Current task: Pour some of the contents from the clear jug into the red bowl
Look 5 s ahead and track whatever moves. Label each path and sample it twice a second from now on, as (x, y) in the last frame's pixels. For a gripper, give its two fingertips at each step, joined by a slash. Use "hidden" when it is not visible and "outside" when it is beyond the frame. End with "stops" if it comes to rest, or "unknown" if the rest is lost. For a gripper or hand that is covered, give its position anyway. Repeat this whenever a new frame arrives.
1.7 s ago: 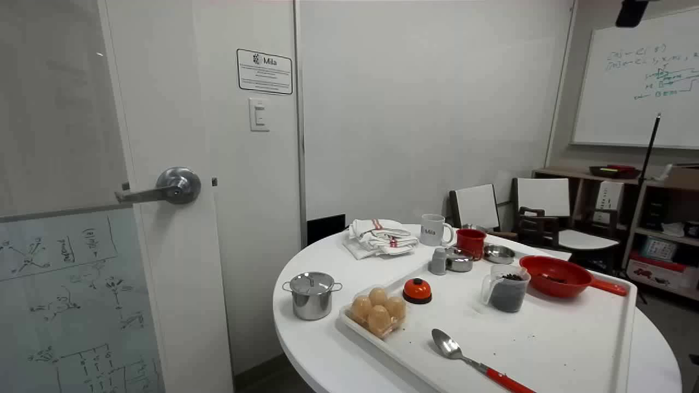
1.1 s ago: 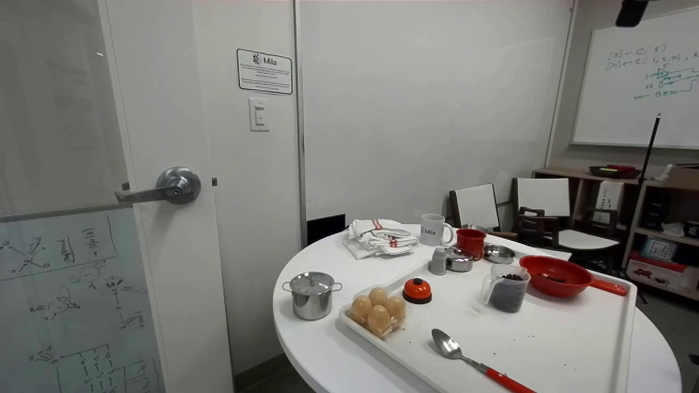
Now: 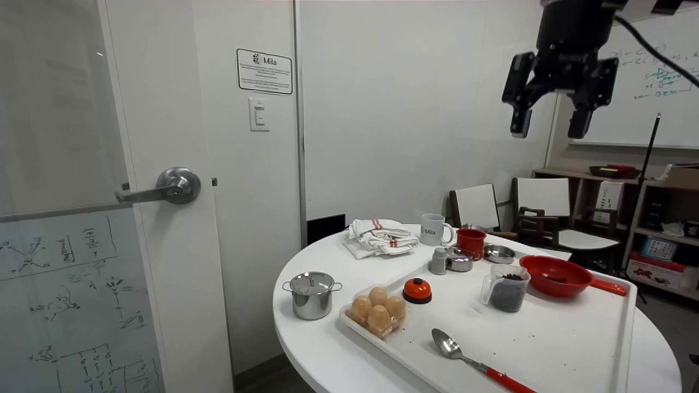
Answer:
gripper: (571, 137)/(519, 136) (581, 171)/(524, 174) (599, 186)/(531, 191) (587, 219)/(524, 221) (588, 221)/(524, 222) (543, 238)/(496, 231) (545, 262)/(503, 253) (551, 275)/(511, 267) (543, 274)/(511, 266) (544, 272)/(510, 265) (518, 263)/(494, 252)

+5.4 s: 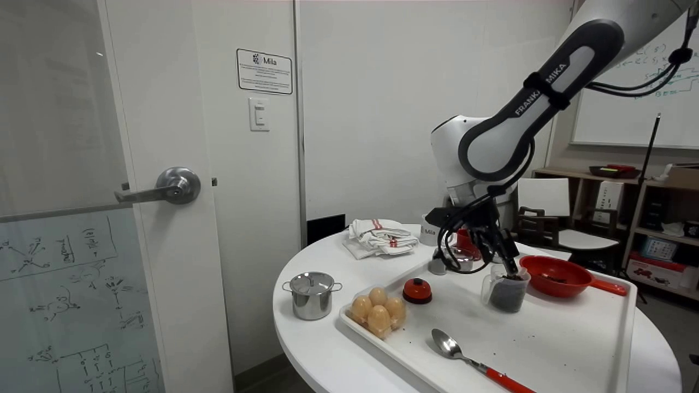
clear plastic jug with dark contents: (507, 288) (507, 288) (507, 288) (507, 288) (514, 291) (522, 289) (534, 281) (543, 271) (553, 261) (553, 258) (547, 260)
gripper: (513, 273)/(489, 262) (511, 278)/(483, 268) (506, 282)/(473, 274) (514, 289)/(483, 280) (509, 288)/(498, 285) (513, 288)/(502, 285) (534, 273)/(523, 271) (544, 257)/(532, 256) (558, 248)/(546, 247) (563, 248)/(549, 247) (543, 260)/(531, 260)

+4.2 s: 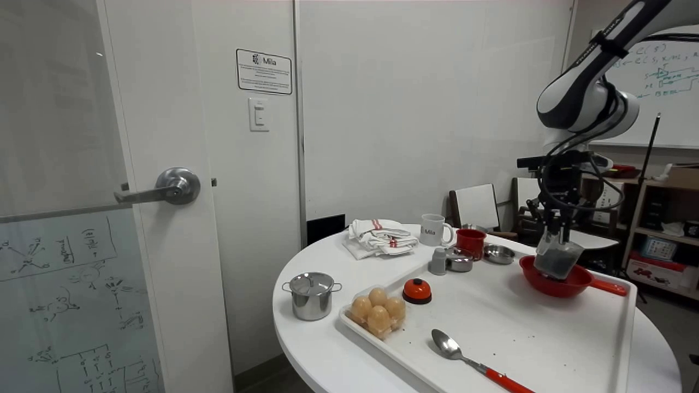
clear plastic jug with dark contents: (557, 257) (551, 259) (544, 261) (538, 263) (536, 260) (538, 255) (539, 248) (543, 243) (551, 238) stops
gripper: (562, 245)/(549, 244) (557, 256)/(544, 255) (539, 257)/(528, 257) (536, 248)/(528, 248) (539, 246)/(530, 245) (545, 243)/(536, 241) (548, 236)/(538, 233) (558, 231)/(548, 228) (568, 225)/(558, 222) stops

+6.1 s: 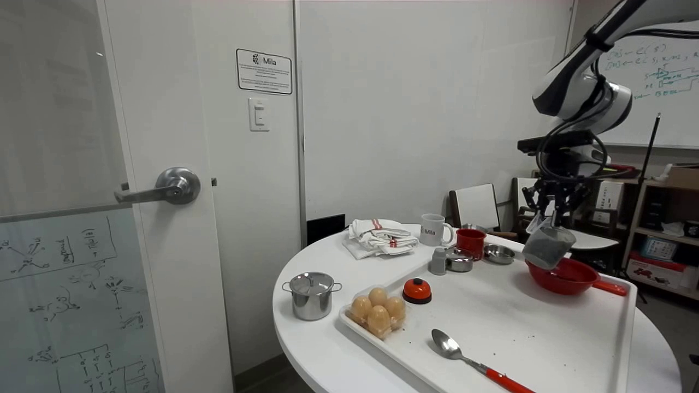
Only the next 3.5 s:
clear plastic jug with dark contents: (548, 245) (544, 252) (539, 260) (535, 268) (531, 280) (527, 292) stops
gripper: (555, 230)/(542, 229) (542, 240)/(528, 241) (535, 260)/(523, 260) (522, 265)/(514, 263) (505, 275)/(499, 273) (506, 287)/(498, 284) (510, 284)/(493, 276) (514, 248)/(498, 242)

